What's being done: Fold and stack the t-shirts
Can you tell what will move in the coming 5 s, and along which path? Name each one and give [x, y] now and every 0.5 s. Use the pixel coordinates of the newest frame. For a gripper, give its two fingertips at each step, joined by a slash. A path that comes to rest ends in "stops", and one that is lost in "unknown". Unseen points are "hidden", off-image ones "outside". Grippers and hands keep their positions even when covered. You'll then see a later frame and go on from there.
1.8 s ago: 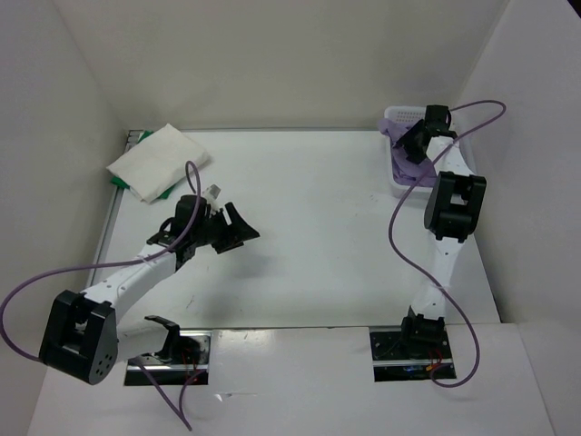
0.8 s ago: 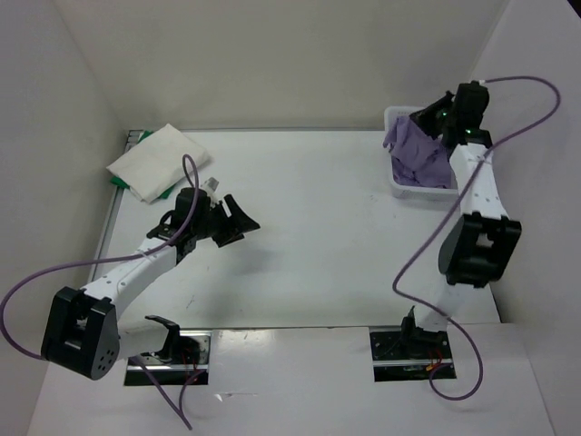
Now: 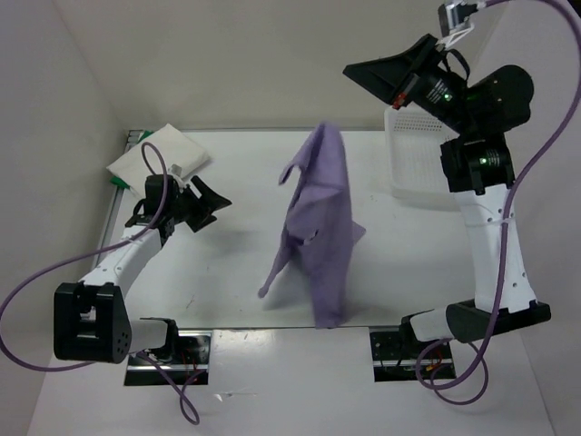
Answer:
purple t-shirt: [318, 228] [297, 260] [288, 273] [288, 273] [288, 273] [287, 272] [300, 254] [306, 244] [309, 229] [325, 192] [323, 196]
robot's left gripper: [216, 216]/[230, 202] [207, 226]/[223, 213] [211, 263]/[228, 246] [194, 238]/[204, 223] [181, 235]/[190, 219] [189, 237]/[199, 223] [222, 254]/[241, 241] [227, 275]/[247, 266] [214, 184]/[214, 184] [181, 114]/[181, 114] [242, 233]/[256, 226]
robot's right gripper: [344, 65]/[344, 65] [335, 158]/[335, 158] [253, 273]/[257, 271] [236, 317]/[247, 308] [227, 312]/[237, 304] [237, 282]/[237, 282] [345, 146]/[345, 146] [354, 155]/[354, 155] [356, 128]/[356, 128] [374, 67]/[374, 67] [264, 86]/[264, 86]

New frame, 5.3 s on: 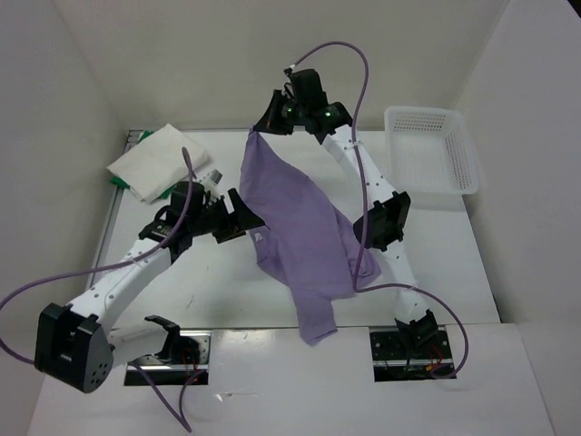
purple t-shirt: [303, 233] [307, 237] [307, 237] [307, 237] [306, 236] [301, 230] [276, 218] [267, 214] [266, 212] [258, 199] [258, 200]
robot's left gripper: [246, 231]/[264, 222] [262, 268]/[275, 263] [267, 264]/[268, 264] [241, 247]/[253, 241] [263, 269]/[271, 266] [237, 227]/[237, 227] [197, 212]/[197, 212] [192, 203]/[192, 203] [196, 207]/[196, 207] [189, 167]/[189, 167] [244, 138]/[263, 127]
robot's right gripper: [256, 128]/[256, 128] [303, 130]/[305, 131] [364, 210]/[373, 213] [377, 217]/[387, 221] [372, 217]/[374, 218] [367, 224]/[372, 228] [368, 236]/[377, 244] [356, 259]/[366, 266] [350, 266]/[350, 266] [341, 207]/[341, 207] [244, 264]/[258, 258]

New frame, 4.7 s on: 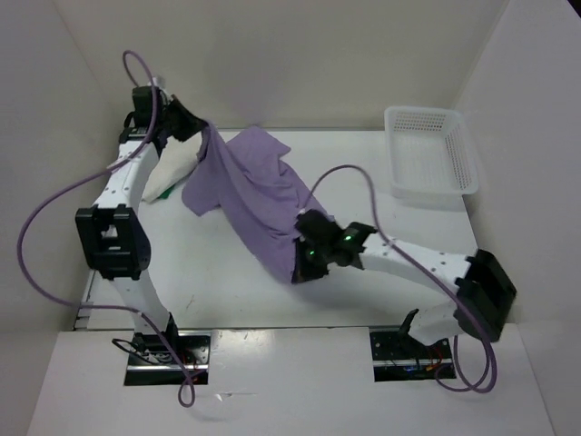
purple t-shirt: [254, 192] [261, 206] [262, 210] [262, 210] [270, 220] [277, 238] [281, 248] [288, 246] [290, 229] [290, 223] [290, 223]
robot's left gripper: [207, 124]/[207, 124] [220, 175]/[237, 165] [236, 264]/[258, 252] [251, 268]/[255, 266] [246, 208]/[246, 208] [244, 173]/[266, 164] [221, 254]/[233, 247] [223, 263]/[229, 257] [232, 211]/[233, 209] [198, 223]/[209, 212] [204, 262]/[212, 252]
robot's right gripper: [294, 279]/[294, 279] [290, 199]/[290, 199] [303, 196]/[315, 198] [307, 199]/[307, 199] [312, 257]/[312, 257] [293, 252]/[302, 253] [325, 231]/[328, 232] [353, 228]/[365, 234] [357, 238]/[357, 239] [347, 194]/[347, 194] [345, 204]/[346, 205]

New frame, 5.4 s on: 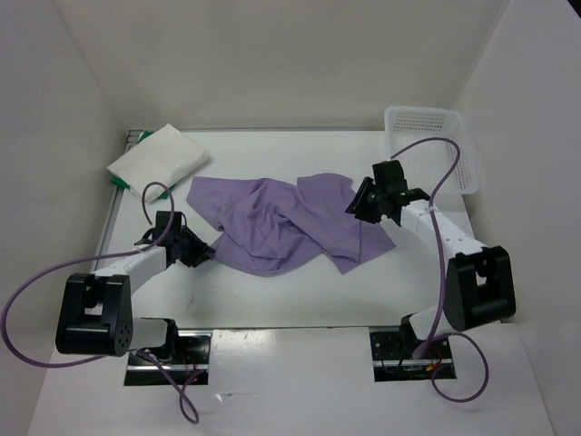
purple t-shirt: [290, 223] [290, 222] [290, 222] [290, 221] [290, 221] [291, 221] [290, 220] [288, 186] [302, 148] [317, 137] [303, 105]
robot's left gripper: [209, 256]/[213, 250] [211, 245]/[211, 245] [208, 232]/[208, 232] [207, 234]/[207, 234] [208, 235]/[208, 235] [215, 233]/[215, 233] [217, 233]/[217, 233] [210, 176]/[210, 176] [118, 68]/[118, 68] [153, 113]/[153, 113] [134, 55]/[134, 55]
robot's right gripper: [348, 211]/[355, 215] [349, 227]/[361, 233] [356, 235]/[356, 236] [331, 159]/[333, 160] [390, 221]/[395, 226] [392, 241]/[398, 248] [393, 241]/[393, 241] [395, 160]/[395, 160] [534, 33]/[534, 33] [370, 42]/[370, 42] [375, 11]/[375, 11]

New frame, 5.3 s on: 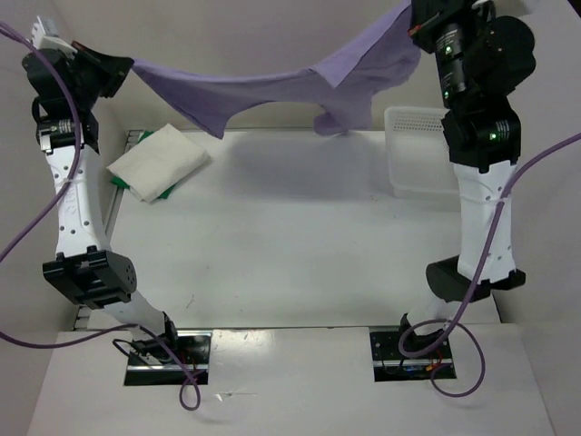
purple t-shirt: [295, 85] [278, 167] [283, 197] [282, 198] [282, 189] [281, 183] [281, 182] [281, 182] [281, 182] [282, 183] [287, 191]
robot's left gripper: [129, 58]/[129, 58] [180, 194]/[180, 194] [180, 236]/[180, 236] [179, 234]/[179, 234] [178, 215]/[178, 215] [184, 202]/[184, 202] [183, 203]/[186, 198] [168, 213]/[172, 206] [176, 230]/[180, 223] [179, 226]/[179, 226] [175, 232]/[175, 232]
robot's right gripper: outside [370, 212]/[370, 212] [377, 254]/[377, 254] [368, 236]/[368, 236] [377, 190]/[377, 190] [370, 164]/[370, 164] [369, 166]/[370, 166] [378, 183]/[378, 183] [376, 225]/[385, 232] [380, 225]/[380, 225] [396, 231]/[396, 231]

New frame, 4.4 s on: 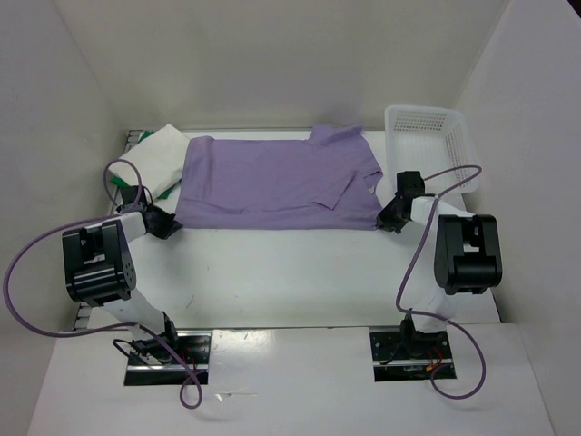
purple t-shirt: [281, 182] [286, 188] [294, 212] [296, 219] stops
robot's left gripper: [179, 225]/[179, 225] [176, 228]/[176, 228] [182, 255]/[182, 255] [166, 239]/[180, 214] [219, 225]/[220, 224] [214, 232]/[217, 229] [211, 237]/[214, 235] [210, 235]/[214, 232] [210, 231]/[213, 228] [208, 212]/[211, 210] [181, 225]/[189, 220]
robot's right gripper: [379, 226]/[379, 226] [393, 228]/[393, 228] [401, 246]/[401, 246] [400, 232]/[405, 235] [350, 242]/[358, 248] [348, 245]/[353, 248] [344, 243]/[345, 243] [321, 205]/[326, 208] [324, 231]/[324, 231] [258, 257]/[258, 257] [260, 251]/[260, 251]

